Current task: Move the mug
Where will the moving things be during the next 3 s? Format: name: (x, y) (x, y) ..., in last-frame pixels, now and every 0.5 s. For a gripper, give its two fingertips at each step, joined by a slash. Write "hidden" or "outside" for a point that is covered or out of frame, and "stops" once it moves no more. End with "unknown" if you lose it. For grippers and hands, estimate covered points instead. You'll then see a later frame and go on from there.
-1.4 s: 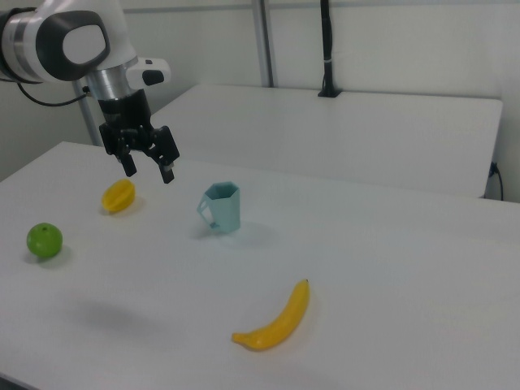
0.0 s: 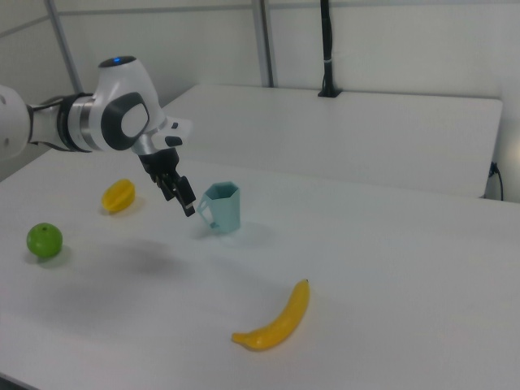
light blue mug: (221, 207) (221, 205) (221, 202) (202, 219) (183, 237) (170, 250) (167, 253)
gripper: (191, 214)/(172, 200) (209, 222)/(194, 211) (208, 217)/(204, 214) (207, 214)/(203, 211) (166, 242)/(161, 240) (155, 265)/(142, 261) (158, 227)/(132, 226)

